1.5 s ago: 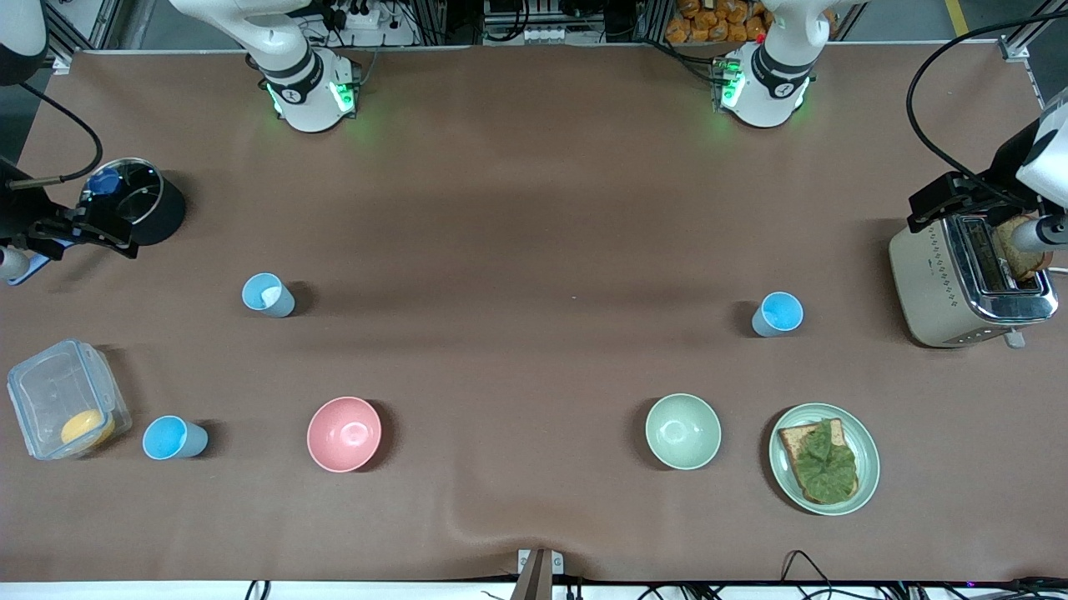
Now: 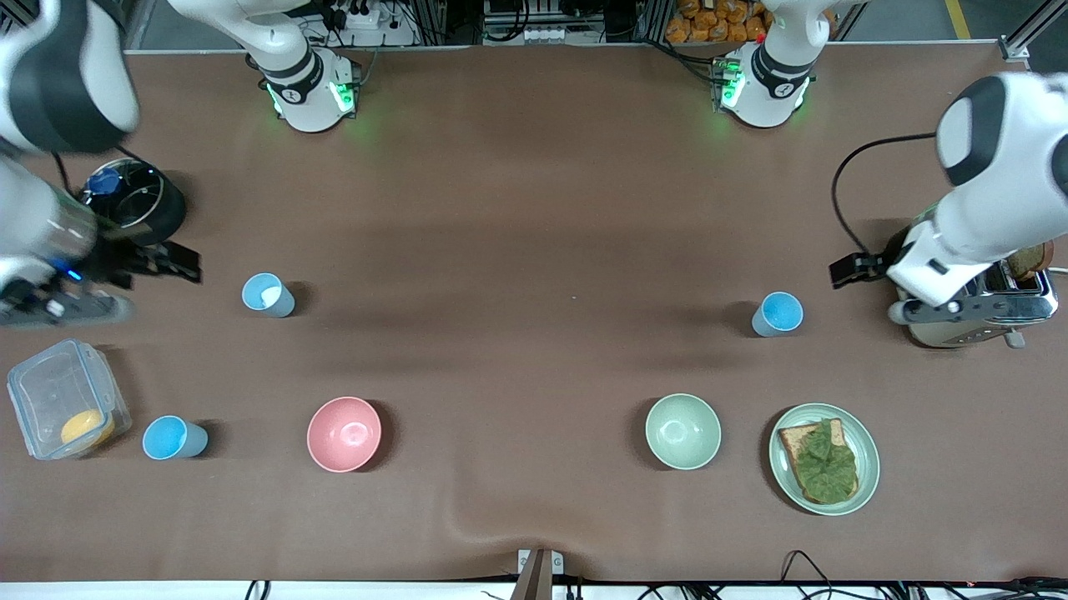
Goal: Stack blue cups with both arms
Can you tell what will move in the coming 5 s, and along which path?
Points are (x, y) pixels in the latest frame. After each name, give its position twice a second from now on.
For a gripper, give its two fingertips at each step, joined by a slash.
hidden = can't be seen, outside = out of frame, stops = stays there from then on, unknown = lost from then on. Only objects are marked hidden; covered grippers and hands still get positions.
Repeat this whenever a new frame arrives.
pale blue cup: (269, 295) (269, 295) (269, 295) (269, 295) (269, 295) (272, 295) (303, 295) (416, 289) (479, 291) (504, 285) (506, 285)
bright blue cup: (778, 313) (778, 313) (778, 313) (778, 313) (778, 313) (778, 313) (777, 314) (776, 315) (775, 319) (770, 323) (699, 310)
robot's left gripper: (838, 283)/(895, 279) (808, 297)/(859, 294) (791, 314)/(837, 311) (784, 317)/(828, 313) (780, 318)/(823, 315) (779, 319)/(820, 316) (781, 318)/(812, 316) (794, 316)/(795, 316) (795, 320)/(797, 320) (791, 324)/(792, 324) (726, 312)/(728, 312)
robot's right gripper: (130, 281)/(195, 276) (203, 316)/(256, 310) (241, 301)/(288, 296) (254, 291)/(299, 286) (268, 288)/(307, 283) (287, 283)/(293, 282) (302, 282)/(304, 282) (426, 270)/(428, 270) (499, 276)/(501, 276) (518, 279)/(520, 280) (513, 283)/(544, 285)

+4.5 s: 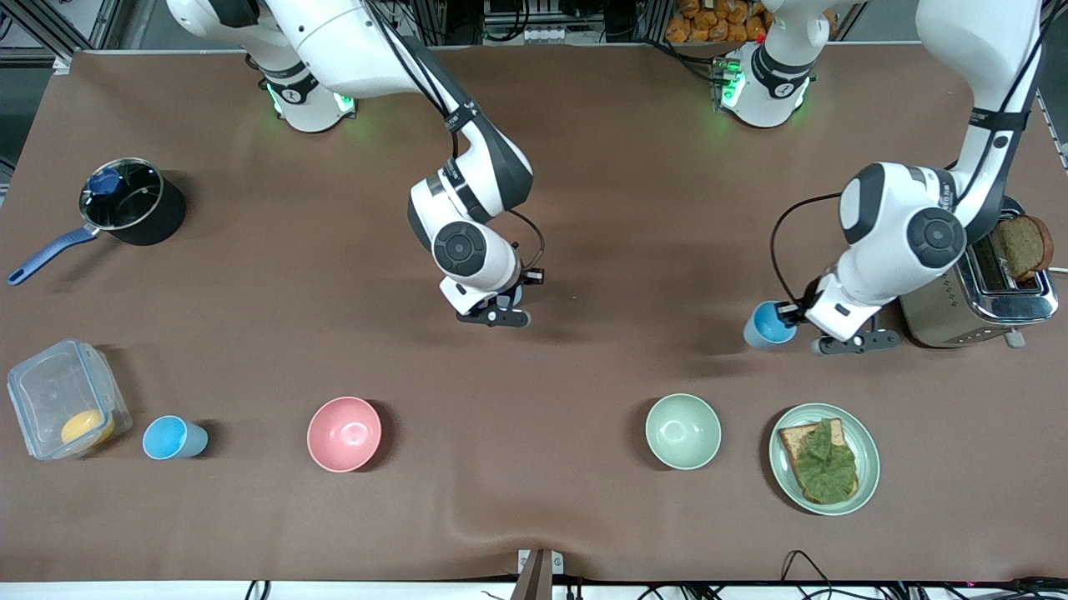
bright blue cup: (769, 323) (693, 309) (616, 295) (545, 284) (510, 276) stops
robot's left gripper: (787, 324)/(788, 324) (721, 311)/(722, 310) (630, 290)/(632, 290) (539, 269)/(540, 268) (520, 262)/(521, 262) (516, 269)/(529, 262) (543, 315)/(581, 288) (656, 328)/(702, 297) (797, 319)/(857, 298) (861, 300)/(925, 289) (895, 275)/(963, 270)
robot's right gripper: (518, 279)/(521, 280) (511, 283)/(544, 285) (432, 292)/(482, 294) (302, 309)/(358, 308) (184, 306)/(239, 309) (111, 277)/(170, 279) (68, 260)/(129, 262) (62, 261)/(127, 261) (63, 253)/(130, 249) (51, 240)/(121, 236) (41, 240)/(112, 237)

